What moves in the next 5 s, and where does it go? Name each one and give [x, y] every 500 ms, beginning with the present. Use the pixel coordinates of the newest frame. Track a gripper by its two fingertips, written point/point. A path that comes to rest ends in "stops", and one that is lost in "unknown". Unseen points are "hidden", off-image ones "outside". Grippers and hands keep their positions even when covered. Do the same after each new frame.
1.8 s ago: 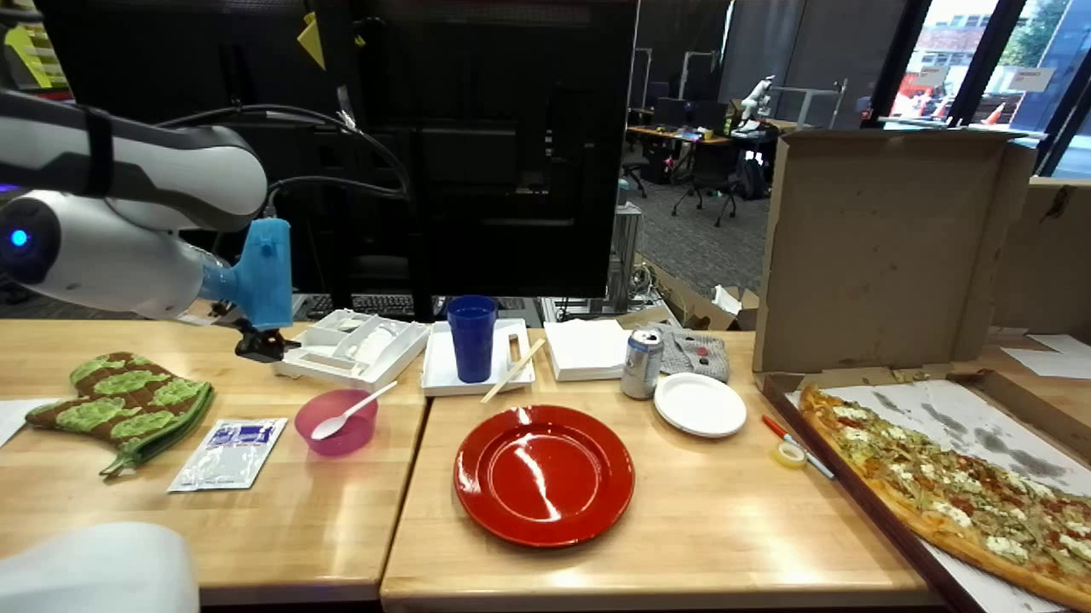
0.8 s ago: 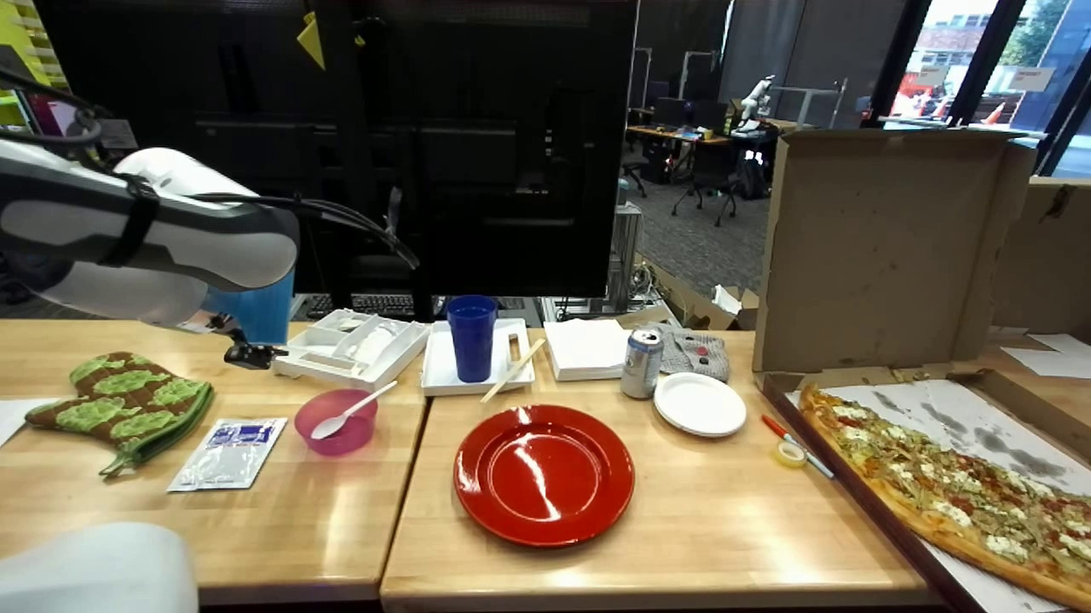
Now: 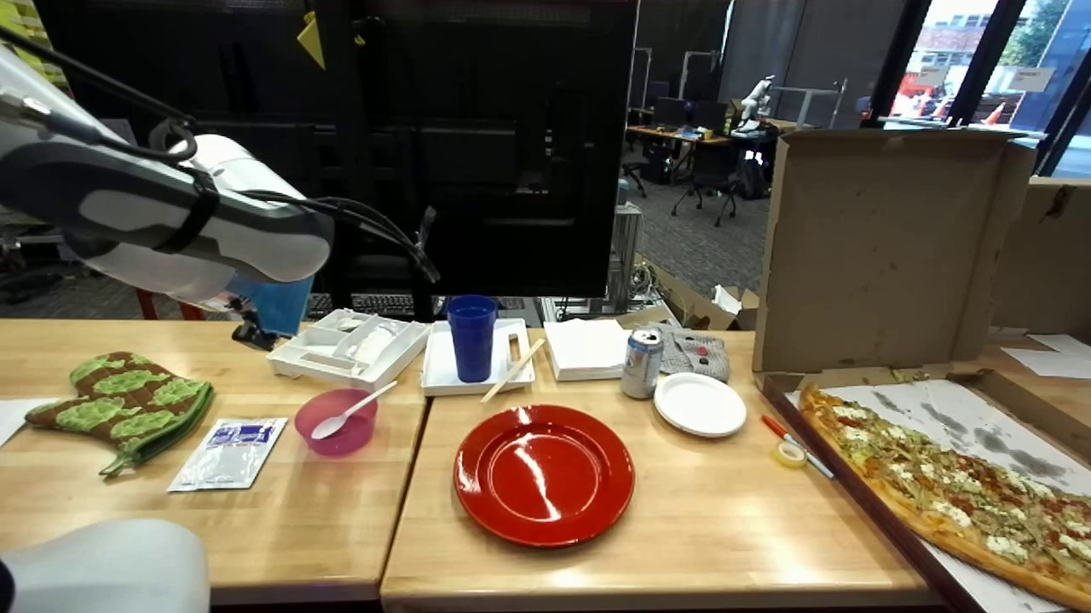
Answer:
gripper: [300, 284]/[286, 334] [324, 304]/[305, 351] [317, 301]/[295, 346] [317, 304]/[295, 349] [312, 305]/[281, 346] [338, 295]/[300, 330] [348, 300]/[307, 329] [363, 312]/[322, 339] [363, 316]/[322, 342] [354, 328]/[310, 352] [355, 325]/[308, 344]

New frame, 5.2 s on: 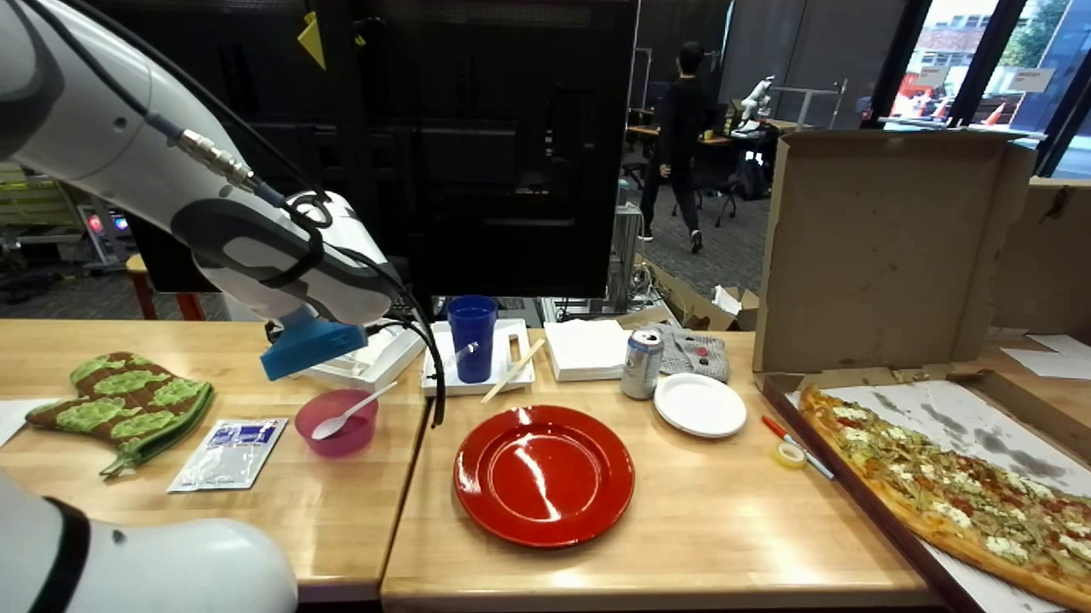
gripper: [358, 328]/[310, 345] [356, 355]/[305, 367] [344, 346]/[292, 357] [336, 348]/[283, 358] [339, 347]/[286, 357] [329, 349]/[275, 356] [340, 333]/[287, 337] [348, 334]/[297, 334] [377, 334]/[329, 332] stops

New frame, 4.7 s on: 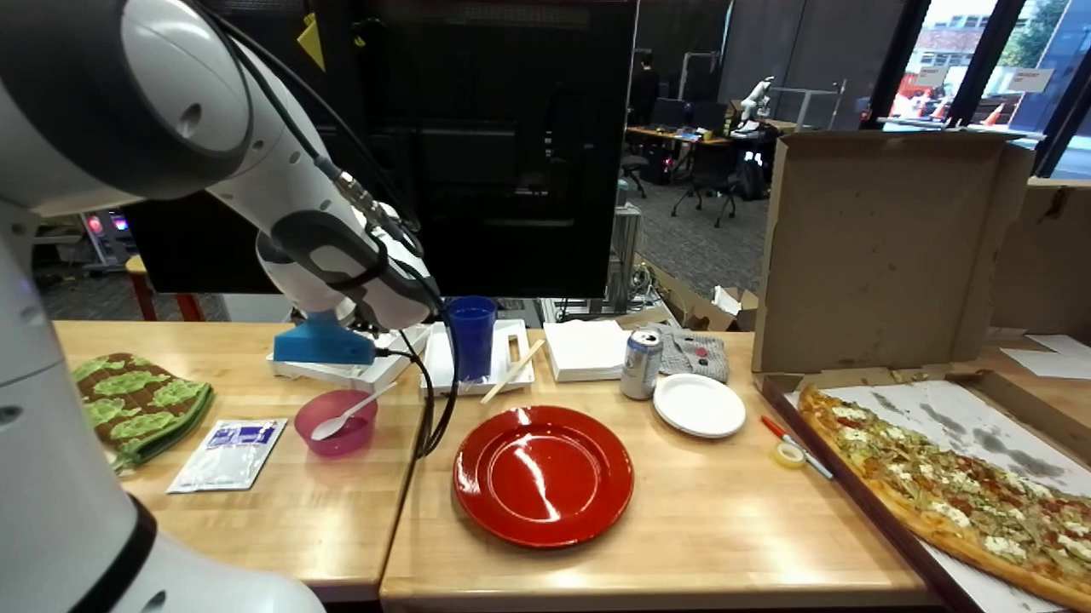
gripper: [374, 333]/[325, 331] [374, 333]/[326, 331] [382, 340]/[335, 338] [385, 347]/[338, 348] [381, 337]/[334, 342] [366, 336]/[318, 345] [369, 340]/[322, 349] [371, 346]/[329, 354] stops

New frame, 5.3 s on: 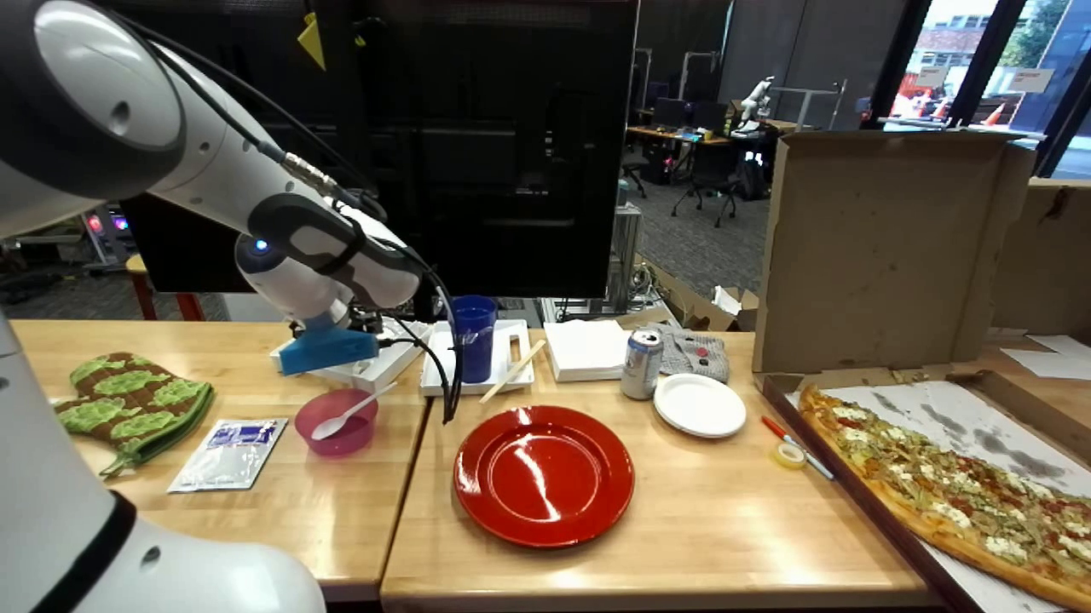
small cream-colored packet: hidden hidden hidden hidden [378, 339] [376, 328] [373, 310] [367, 295] [355, 289] hidden hidden
gripper: [370, 337]/[335, 344] [374, 341]/[340, 347] [376, 347]/[343, 352] [364, 348]/[344, 351] [353, 351]/[352, 351] [354, 345]/[352, 345] [352, 327]/[350, 328] [340, 311]/[339, 311] [327, 305]/[325, 305] [311, 312]/[309, 312] [292, 346]/[291, 347]

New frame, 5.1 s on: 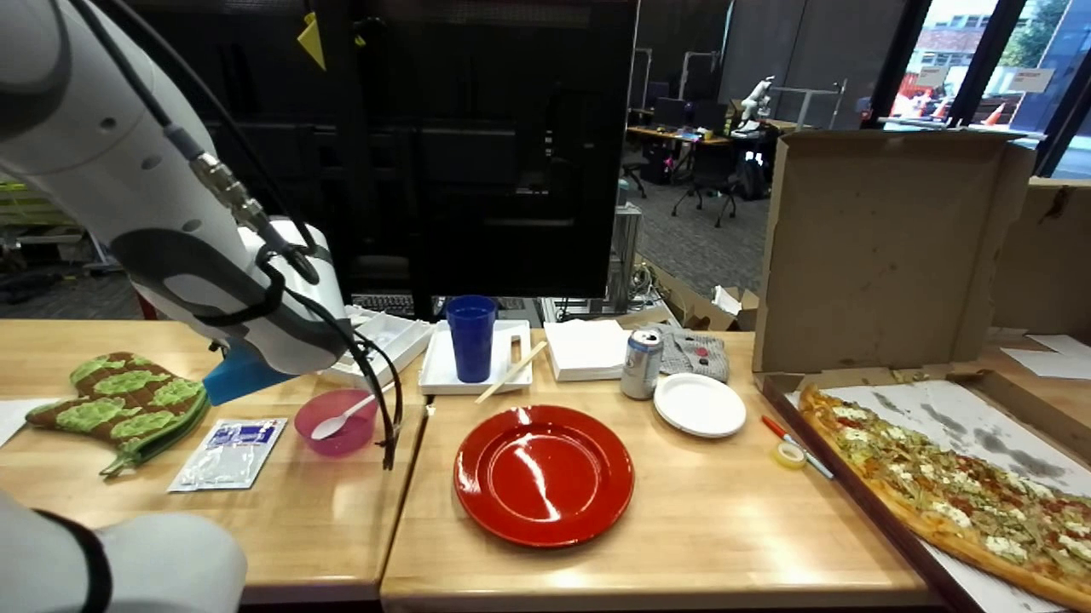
small cream-colored packet: hidden hidden hidden [266, 400] [262, 413] [250, 425] [239, 434] stops
silver and purple sachet: [228, 455] [228, 455] [228, 455] [228, 455] [224, 458] [209, 469] [195, 479] [191, 480] [187, 481] stops
gripper: [289, 353]/[287, 354] [271, 367]/[270, 368] [254, 387]/[252, 388] [237, 433]/[235, 433] [249, 433]/[223, 444] [254, 436]/[196, 460] [256, 414]/[192, 438] [268, 361]/[203, 385] [328, 308]/[264, 326] [402, 290]/[343, 299] [419, 280]/[360, 282]

